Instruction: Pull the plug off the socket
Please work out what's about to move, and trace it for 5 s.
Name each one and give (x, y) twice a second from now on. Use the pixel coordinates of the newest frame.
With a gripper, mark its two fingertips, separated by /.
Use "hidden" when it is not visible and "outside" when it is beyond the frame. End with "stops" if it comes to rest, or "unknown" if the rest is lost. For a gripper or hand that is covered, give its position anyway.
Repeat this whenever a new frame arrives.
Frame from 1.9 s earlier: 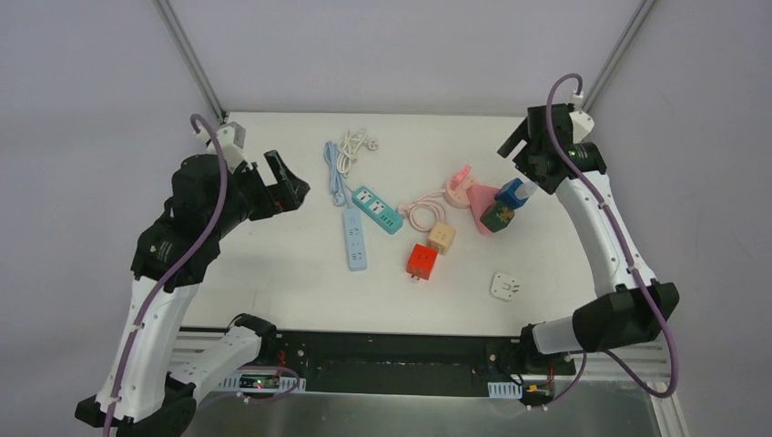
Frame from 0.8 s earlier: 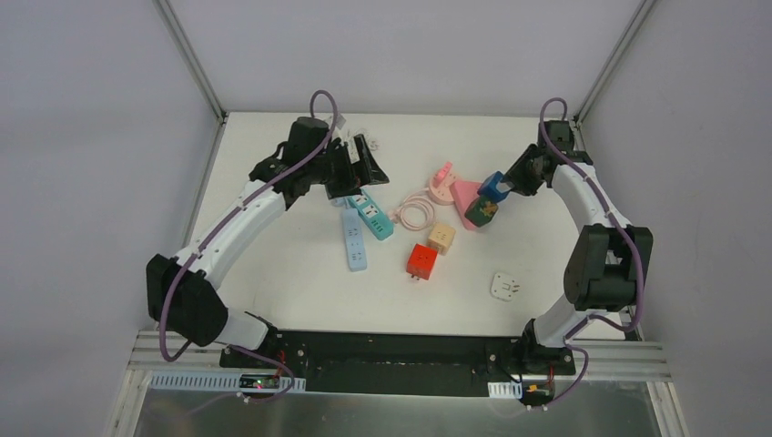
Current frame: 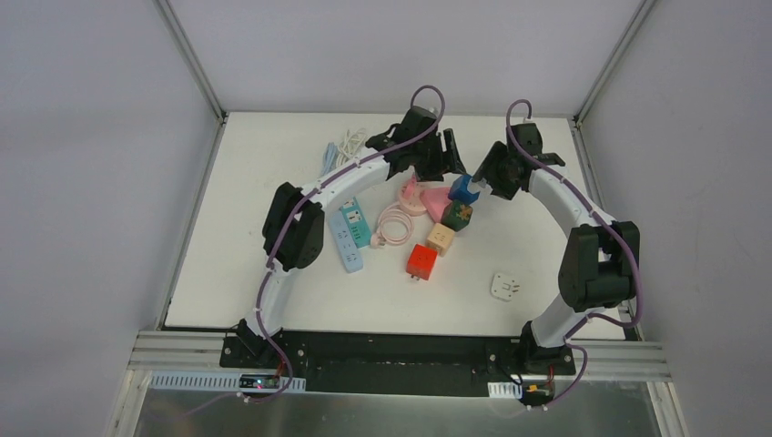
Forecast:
small white charger plug: (478, 186) (478, 186) (478, 186) (477, 184) (475, 186) (474, 188) (479, 191) (492, 180) (514, 193) (517, 211) (518, 225)
robot's left gripper: (444, 176)/(465, 170) (450, 186)/(465, 181) (453, 185)/(465, 183) (452, 190)/(463, 187) (450, 192)/(458, 190) (452, 195)/(459, 192) (454, 197)/(462, 195) (454, 198)/(461, 196) (455, 197)/(464, 194) (445, 193)/(463, 191) (431, 184)/(454, 184)
robot's right gripper: (475, 179)/(492, 191) (472, 180)/(482, 188) (473, 181)/(480, 186) (472, 180)/(479, 185) (468, 181)/(476, 185) (469, 184)/(477, 188) (475, 186)/(482, 191) (479, 172)/(487, 177) (514, 190)/(520, 197) (513, 224)/(517, 233) (518, 218)/(532, 245)

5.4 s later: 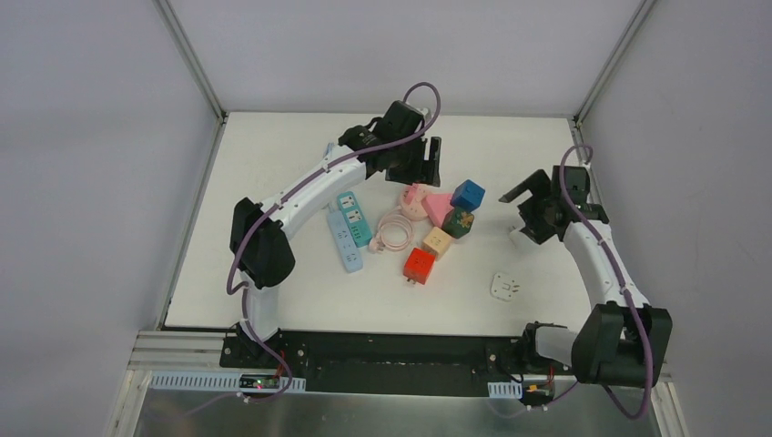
blue cube adapter: (468, 196) (463, 191) (458, 186) (453, 182) (452, 182) (452, 182) (454, 184) stops
dark green cube adapter: (457, 222) (454, 219) (450, 215) (446, 211) (445, 211) (444, 211) (447, 213) stops
robot's left gripper: (415, 181)/(440, 183) (416, 189)/(439, 188) (420, 198)/(443, 196) (415, 196)/(436, 192) (417, 197)/(431, 194) (418, 205)/(426, 204) (420, 208)/(425, 206) (422, 210)/(426, 209) stops
robot's right gripper: (502, 199)/(522, 228) (453, 215)/(479, 236) (449, 214)/(465, 226) (437, 203)/(456, 216) (439, 204)/(456, 214) (438, 204)/(454, 214) (439, 205)/(456, 215) (442, 208)/(458, 218) (444, 208)/(460, 219) stops

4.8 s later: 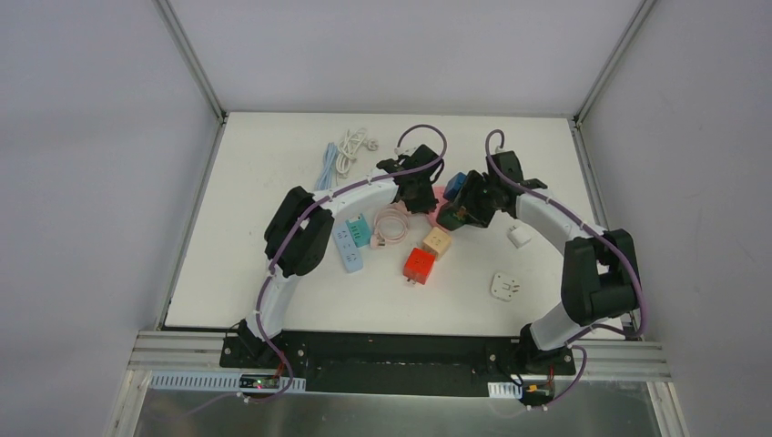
robot's left gripper: (425, 212)/(428, 212) (425, 212)/(428, 212) (426, 213)/(429, 212) (428, 213)/(431, 212) (428, 214)/(432, 214) (422, 219)/(424, 219) (417, 226)/(422, 225) (420, 200)/(440, 195) (423, 212)/(438, 207) (428, 212)/(437, 209) (427, 215)/(434, 213)

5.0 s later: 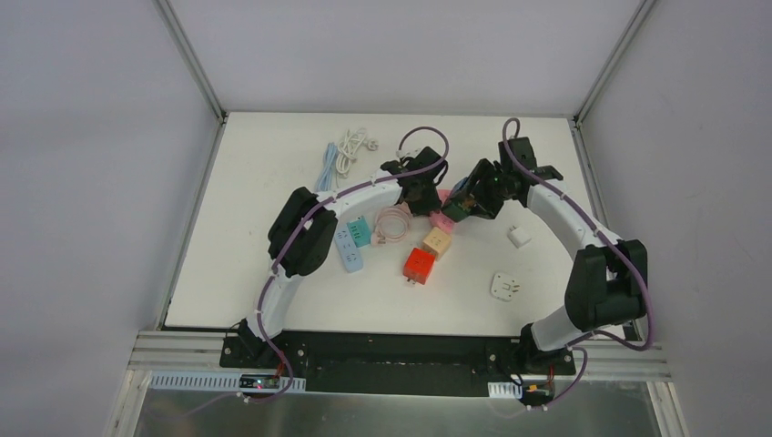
dark green cube adapter: (458, 206) (479, 200) (475, 238) (470, 268) (478, 269) (484, 257) stops
robot's left gripper: (427, 215)/(434, 213) (428, 217)/(441, 213) (432, 211)/(455, 208) (391, 165)/(427, 162) (343, 160)/(379, 153) (367, 167)/(398, 161) (414, 192)/(446, 187) (412, 200)/(442, 196) (413, 207)/(441, 203) (417, 206)/(435, 203) (421, 210)/(432, 209)
robot's right gripper: (452, 198)/(467, 211) (473, 192)/(487, 206) (475, 227)/(491, 240) (462, 264)/(477, 277) (467, 260)/(493, 279) (473, 207)/(500, 228) (465, 187)/(488, 208) (457, 182)/(479, 203) (454, 186)/(469, 200) stops

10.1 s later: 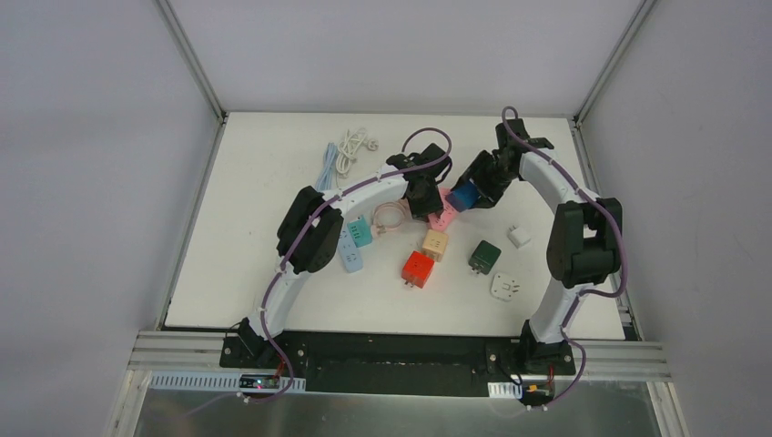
blue cube adapter: (463, 196) (465, 193) (467, 192) (467, 192) (468, 191) (470, 189) (469, 192) (462, 194) (455, 194) (458, 198) (476, 206)
robot's right gripper: (454, 191)/(468, 206) (453, 188)/(471, 199) (458, 188)/(472, 202) (458, 185)/(473, 199) (459, 187)/(472, 202) (461, 184)/(476, 199) (459, 188)/(472, 204) (451, 195)/(464, 210) (447, 197)/(461, 212) (442, 184)/(455, 200) (474, 199)/(488, 215)

